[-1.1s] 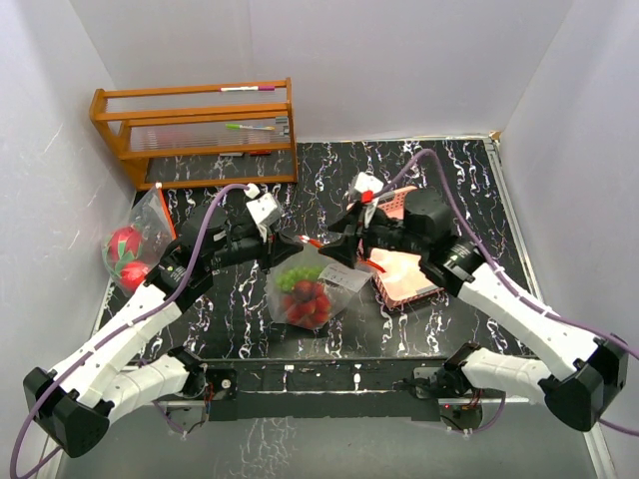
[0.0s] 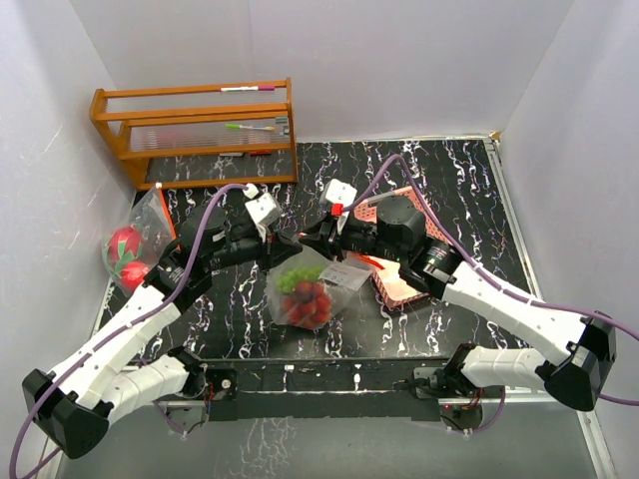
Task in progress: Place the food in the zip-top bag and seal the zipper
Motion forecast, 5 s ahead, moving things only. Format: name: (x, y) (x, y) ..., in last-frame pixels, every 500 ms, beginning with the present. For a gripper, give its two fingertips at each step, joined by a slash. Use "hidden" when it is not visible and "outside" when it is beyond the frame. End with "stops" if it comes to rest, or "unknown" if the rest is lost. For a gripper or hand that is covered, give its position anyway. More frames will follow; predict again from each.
robot's left gripper: (302, 247)/(303, 248) (299, 248)/(300, 249) (298, 249)/(298, 251) (304, 253)/(305, 258) (309, 261)/(310, 263) (307, 252)/(308, 254) (313, 250)/(313, 283) (310, 238)/(314, 281) (316, 252)/(317, 261) stops
robot's right gripper: (298, 237)/(302, 230) (301, 234)/(303, 231) (304, 238)/(306, 235) (302, 246)/(303, 243) (306, 252)/(307, 249) (311, 241)/(312, 237) (309, 243)/(310, 239) (307, 246)/(309, 242) (307, 249)/(308, 245) (307, 248)/(308, 244) (314, 246)/(316, 242)

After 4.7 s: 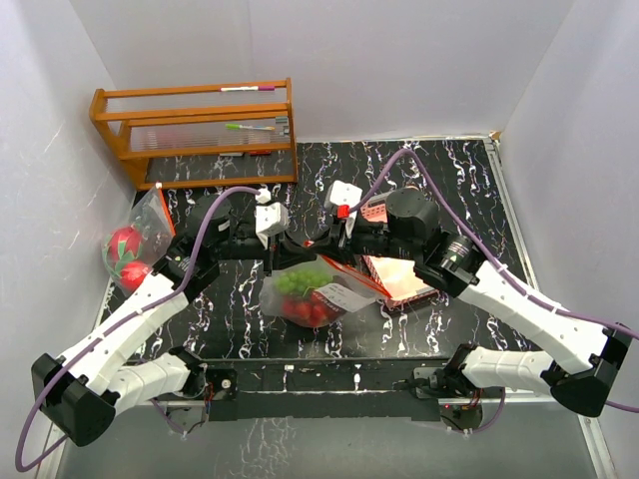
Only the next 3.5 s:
clear zip-top bag with grapes and strawberries: (318, 287) (314, 285) (306, 279) (299, 261) (293, 249) (290, 236) (286, 233) (271, 231)
robot's left gripper: (317, 256)/(317, 258) (317, 254)/(317, 256) (310, 243)/(310, 245) (295, 216)/(296, 218) (287, 200)/(289, 202) (284, 188)/(285, 190) (280, 186)/(282, 188) (243, 183)/(283, 196)
robot's right gripper: (309, 244)/(310, 241) (317, 247)/(319, 244) (329, 253)/(330, 249) (341, 261)/(344, 258) (351, 267)/(353, 264) (351, 271)/(354, 268) (342, 276)/(364, 256) (345, 257)/(379, 250)

